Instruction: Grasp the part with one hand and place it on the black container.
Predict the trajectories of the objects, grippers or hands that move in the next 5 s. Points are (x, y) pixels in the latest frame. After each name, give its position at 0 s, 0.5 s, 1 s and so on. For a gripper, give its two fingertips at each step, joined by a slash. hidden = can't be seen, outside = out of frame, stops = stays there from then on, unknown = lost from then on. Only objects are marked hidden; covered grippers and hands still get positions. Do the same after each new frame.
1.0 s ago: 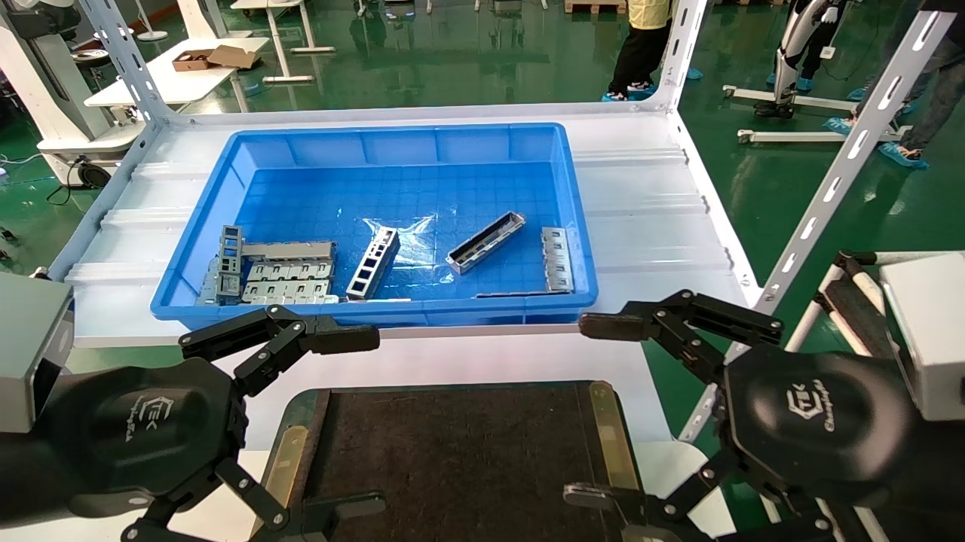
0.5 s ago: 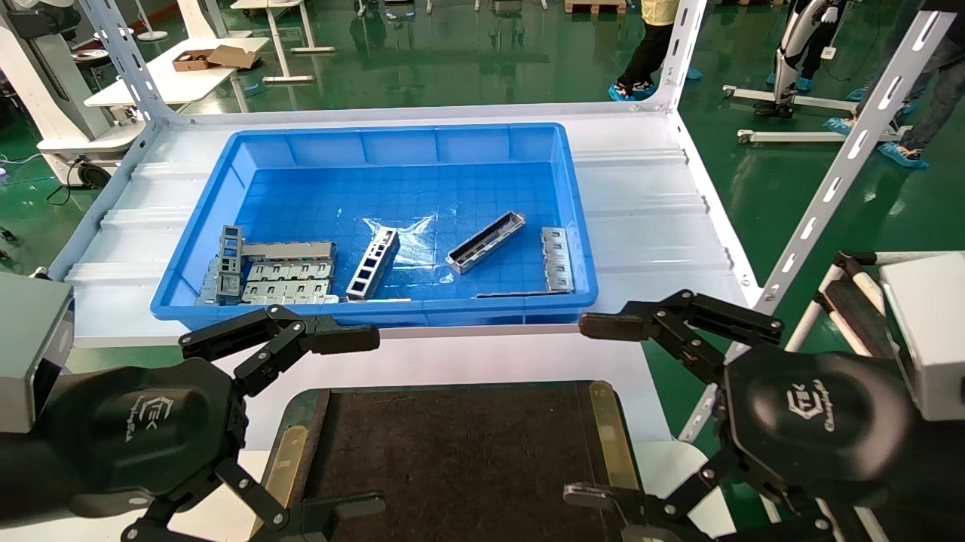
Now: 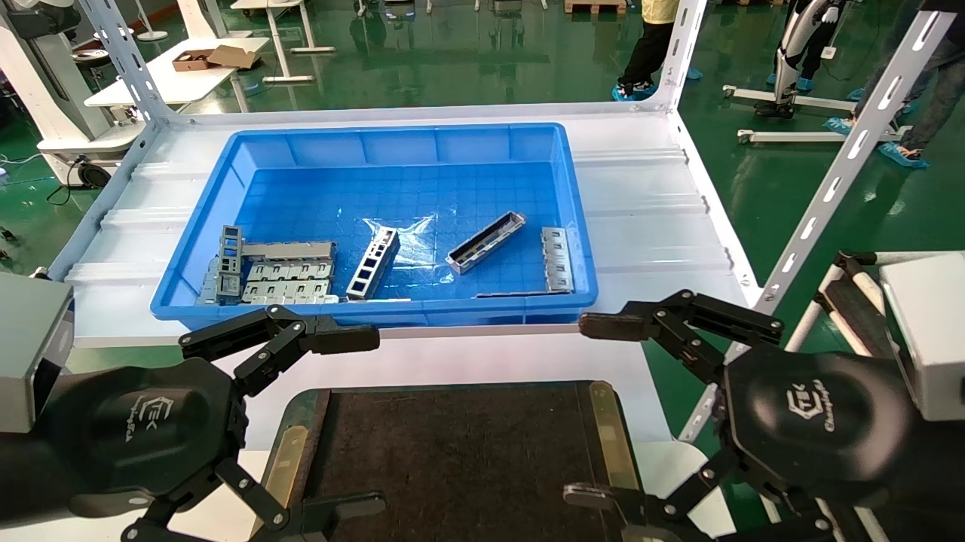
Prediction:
long metal bracket: (485, 242) (485, 242) (485, 242) (485, 242) (485, 242) (485, 242) (485, 242) (483, 240) (499, 213) (519, 211) (508, 327)
robot's left gripper: (359, 491)/(358, 356) (361, 481)/(359, 350) (418, 375)/(395, 283) (492, 263)/(456, 206) (509, 242)/(472, 200) (495, 250)/(457, 213) (490, 257)/(456, 227) (481, 259)/(461, 241) (493, 235)/(483, 226) (500, 237)/(491, 224) (480, 353)/(473, 335)
robot's right gripper: (579, 495)/(579, 323) (579, 495)/(579, 323) (579, 495)/(579, 323) (579, 495)/(579, 323) (579, 495)/(579, 323) (579, 494)/(579, 323) (570, 480)/(571, 332) (553, 441)/(555, 357) (546, 410)/(547, 384) (546, 401)/(546, 392) (546, 401)/(546, 392)

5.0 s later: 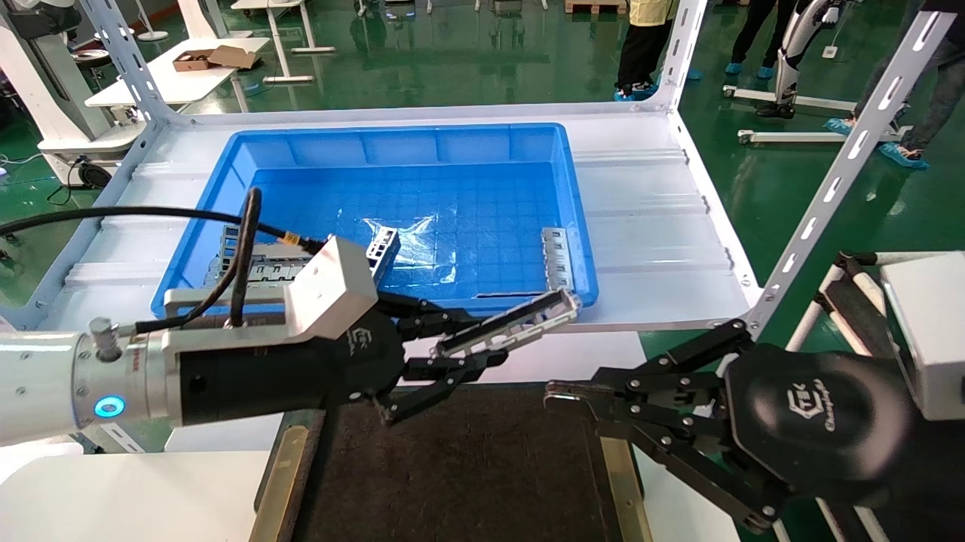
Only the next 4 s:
long metal bracket: (508, 327) (470, 479) (465, 484) (453, 440) (453, 436) (451, 443) (444, 450) (430, 458) (427, 459)
black tray: (449, 467) (449, 467) (449, 467) (449, 467) (449, 467) (444, 468) (434, 470) (423, 472) (421, 473)
robot's left gripper: (480, 353)/(473, 335) (459, 494)/(452, 476) (465, 504)/(454, 497) (458, 446)/(447, 447) (457, 449)/(446, 452) (455, 463)/(442, 466) (447, 463)/(421, 468) (461, 435)/(421, 438) (461, 467)/(419, 448)
robot's right gripper: (546, 401)/(546, 392) (546, 401)/(546, 392) (546, 401)/(546, 392) (546, 401)/(546, 392) (546, 401)/(546, 392) (546, 404)/(546, 390) (549, 428)/(551, 368) (563, 469)/(566, 338) (577, 491)/(577, 325)

